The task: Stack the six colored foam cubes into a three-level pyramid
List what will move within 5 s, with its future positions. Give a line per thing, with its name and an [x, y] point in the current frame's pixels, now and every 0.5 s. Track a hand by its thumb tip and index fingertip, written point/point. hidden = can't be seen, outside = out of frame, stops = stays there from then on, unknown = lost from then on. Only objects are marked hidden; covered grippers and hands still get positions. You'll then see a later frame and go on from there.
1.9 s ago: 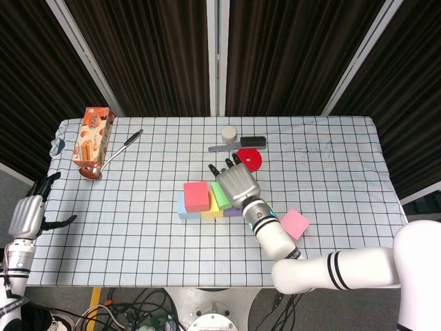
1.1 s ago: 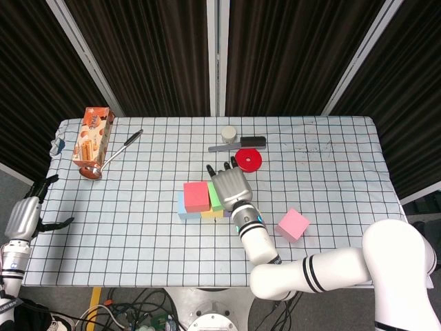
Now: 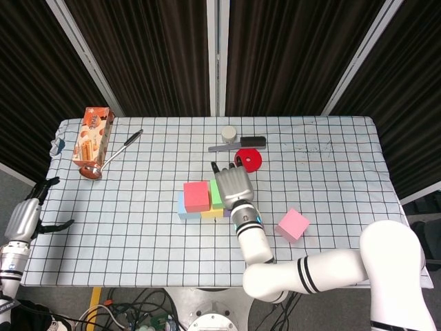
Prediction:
left robot hand: [74, 221]/[59, 179] [74, 221]/[59, 179] [73, 222]/[59, 180] [72, 223]/[58, 181] [72, 223]/[57, 181] [72, 223]/[58, 182] [74, 224]/[59, 182] [83, 223]/[71, 181] [94, 223]/[82, 181] stops
right robot hand: [226, 206]/[212, 162] [227, 207]/[214, 163] [225, 208]/[213, 164] [225, 208]/[212, 164] [225, 208]/[212, 164] [225, 208]/[211, 165] [229, 210]/[214, 164] [274, 197]/[255, 153] [311, 211]/[282, 176] [311, 228]/[279, 197] [303, 231]/[272, 200]

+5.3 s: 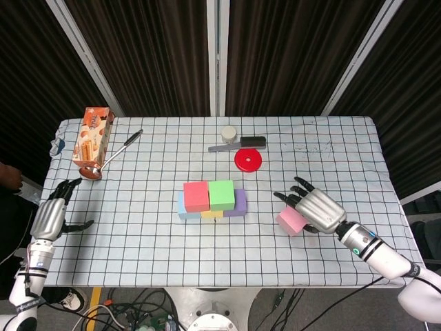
pink foam cube: [292, 220] [279, 184] [231, 185] [216, 183] [207, 181] [203, 184] stops
left robot hand: [94, 221]/[81, 179] [94, 221]/[81, 179] [90, 222]/[78, 180] [89, 223]/[77, 181] [87, 224]/[74, 182] [87, 226]/[75, 184] [87, 227]/[75, 185] [86, 228]/[74, 185] [85, 228]/[73, 185] stops
right robot hand: [304, 228]/[274, 193] [289, 196]/[267, 148] [238, 197]/[215, 150] [223, 197]/[203, 146] [212, 195]/[195, 143] [206, 197]/[191, 146] [207, 198]/[194, 147] [207, 199]/[195, 148] [207, 199]/[196, 149] [205, 200]/[195, 150] [203, 200]/[193, 150]

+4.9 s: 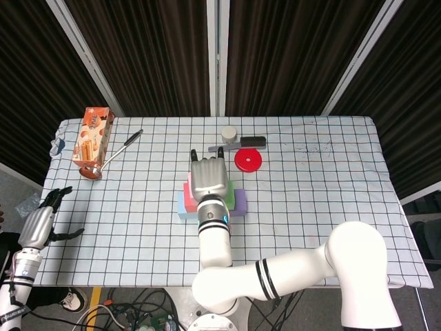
left robot hand: [83, 230]/[72, 188] [83, 230]/[70, 188] [83, 230]/[70, 188] [81, 230]/[69, 188] [80, 230]/[68, 188] [80, 230]/[68, 188] [82, 230]/[69, 188] [83, 227]/[71, 185] [83, 224]/[71, 180] [76, 225]/[65, 179] [68, 228]/[59, 183]
right robot hand: [203, 200]/[193, 150] [203, 200]/[193, 150] [203, 199]/[194, 149] [202, 200]/[193, 149] [201, 200]/[192, 150] [203, 200]/[193, 151] [205, 201]/[194, 152] [222, 191]/[206, 140] [261, 181]/[240, 128] [326, 201]/[312, 152] [371, 232]/[369, 185]

